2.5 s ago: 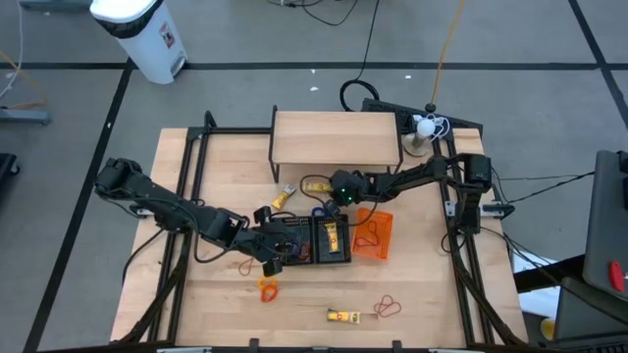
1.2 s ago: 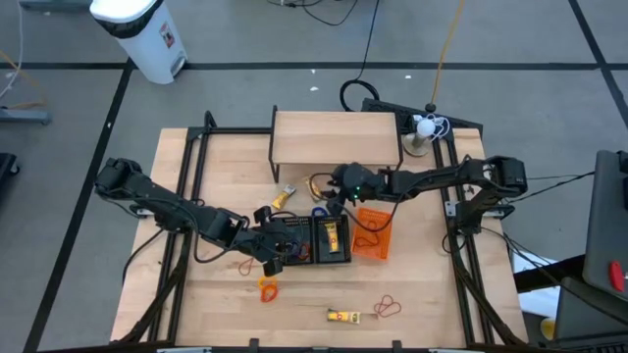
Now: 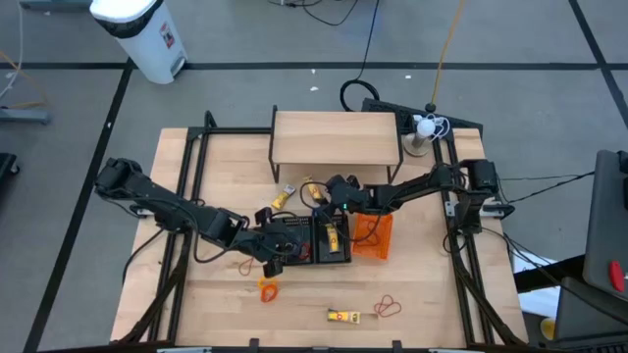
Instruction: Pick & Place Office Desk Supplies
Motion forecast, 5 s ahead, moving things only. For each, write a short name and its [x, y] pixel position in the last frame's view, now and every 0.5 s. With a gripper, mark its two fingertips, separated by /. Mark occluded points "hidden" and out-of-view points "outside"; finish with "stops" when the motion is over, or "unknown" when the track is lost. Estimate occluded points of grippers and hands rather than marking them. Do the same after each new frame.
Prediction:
robot's right gripper: [317, 199]/[325, 191] [314, 201]/[322, 193] [313, 201]/[321, 193] [310, 206]/[318, 197] [309, 207]/[316, 198] [313, 206]/[319, 196] [301, 213]/[307, 204] [302, 203]/[309, 193] [311, 196]/[320, 188] [311, 201]/[320, 193] [313, 201]/[321, 194]

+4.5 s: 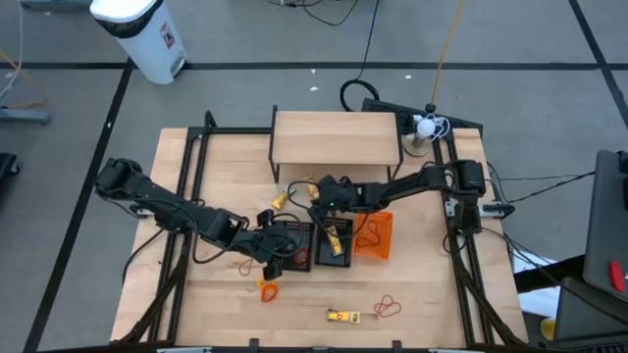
robot's left gripper: [292, 243]/[293, 251] [292, 243]/[293, 251] [292, 244]/[293, 252] [292, 244]/[293, 253] [292, 244]/[293, 253] [290, 241]/[291, 250] [271, 209]/[275, 215] [267, 198]/[277, 207] [271, 202]/[281, 211] [271, 200]/[281, 209] [274, 208]/[276, 209]
robot's right gripper: [311, 201]/[320, 193] [313, 201]/[321, 194] [313, 199]/[320, 193] [307, 199]/[315, 193] [308, 195]/[316, 188] [302, 211]/[306, 201] [309, 209]/[310, 196] [345, 195]/[347, 180] [362, 192]/[364, 178] stops

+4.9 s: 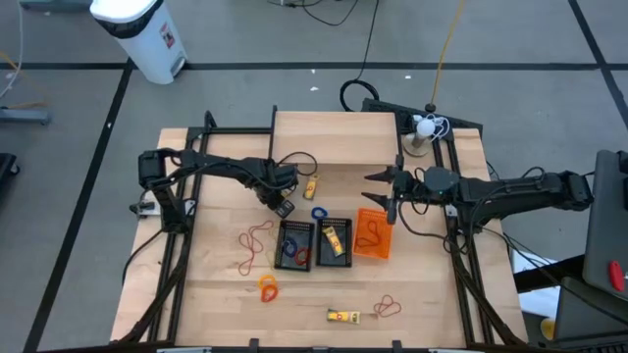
yellow glue tube: [283, 197] [284, 195] [298, 221] [311, 234] [321, 229] [331, 227] [333, 227] [334, 229] stops
robot's left gripper: [273, 208]/[275, 210] [277, 207]/[278, 208] [289, 235]/[289, 236] [299, 248]/[299, 249] [309, 238]/[309, 239] [322, 241]/[322, 242] [326, 239]/[326, 239] [323, 241]/[323, 242] [323, 239]/[323, 242] [317, 233]/[315, 238] [293, 219]/[293, 225]
robot's right gripper: [362, 192]/[364, 178] [362, 193]/[364, 178] [359, 215]/[356, 200] [348, 228]/[344, 212] [347, 229]/[343, 213] [347, 229]/[343, 212] [347, 229]/[343, 213] [333, 232]/[331, 227] [336, 227]/[336, 225] [339, 229]/[338, 226] [343, 223]/[342, 221]

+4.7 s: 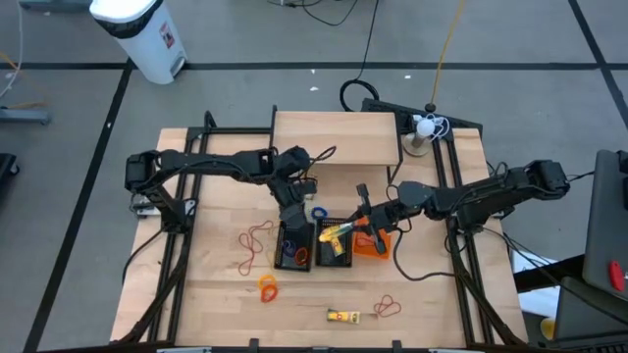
yellow glue tube: [335, 231] [339, 232] [342, 233] [342, 240] [342, 242] stops
robot's left gripper: [308, 230]/[307, 234] [283, 205]/[284, 213] [278, 168]/[283, 181] [285, 165]/[289, 178] [287, 163]/[292, 176] [289, 166]/[292, 179] [272, 179]/[277, 191] [235, 213]/[246, 221] [238, 241]/[250, 246] [240, 257]/[253, 261] [242, 262]/[254, 265]
robot's right gripper: [340, 229]/[339, 227] [344, 221]/[344, 219] [349, 230]/[349, 228] [347, 239]/[347, 237] [347, 242]/[346, 238] [343, 242]/[340, 230] [364, 204]/[366, 192] [369, 196]/[371, 184] [369, 195]/[372, 184] [371, 188]/[374, 177] [371, 188]/[374, 176]

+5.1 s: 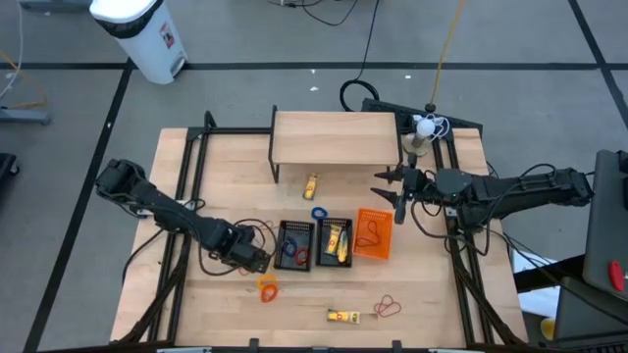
red rubber band: [246, 254] [246, 254] [246, 254] [246, 254] [250, 246] [261, 226] [276, 214] [294, 212] [306, 207] [316, 208] [322, 211]
robot's left gripper: [241, 262]/[254, 266] [249, 256]/[260, 261] [245, 257]/[256, 263] [246, 260]/[252, 263] [250, 262]/[250, 262] [259, 243]/[259, 243] [283, 210]/[283, 210] [297, 213]/[297, 213] [306, 208]/[306, 208] [320, 208]/[320, 208] [322, 210]/[322, 210]
robot's right gripper: [371, 188]/[374, 176] [371, 188]/[374, 176] [371, 187]/[374, 176] [371, 187]/[374, 176] [371, 187]/[374, 175] [370, 186]/[374, 174] [362, 191]/[364, 179] [346, 202]/[347, 190] [343, 208]/[342, 195] [343, 214]/[342, 201] [335, 213]/[334, 201]

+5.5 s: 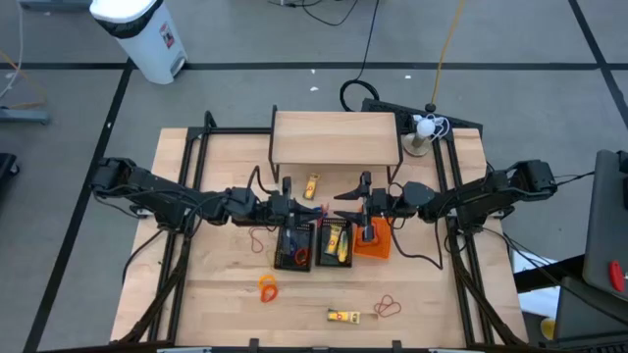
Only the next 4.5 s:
red rubber band: [322, 214] [321, 215] [321, 216] [322, 218] [322, 219] [323, 220] [337, 215] [369, 213] [372, 222] [370, 227]
robot's left gripper: [322, 215]/[322, 215] [322, 214]/[322, 214] [322, 216]/[322, 216] [322, 217]/[322, 217] [322, 218]/[322, 219] [322, 214]/[322, 225] [321, 203]/[322, 220] [319, 197]/[322, 214] [320, 182]/[324, 199] [321, 183]/[324, 200]
robot's right gripper: [335, 211]/[334, 199] [334, 215]/[333, 203] [319, 216]/[319, 204] [319, 212]/[319, 209] [320, 213]/[320, 213] [320, 213]/[320, 213] [330, 207]/[330, 207] [367, 199]/[367, 199] [376, 218]/[376, 218] [373, 223]/[375, 218]

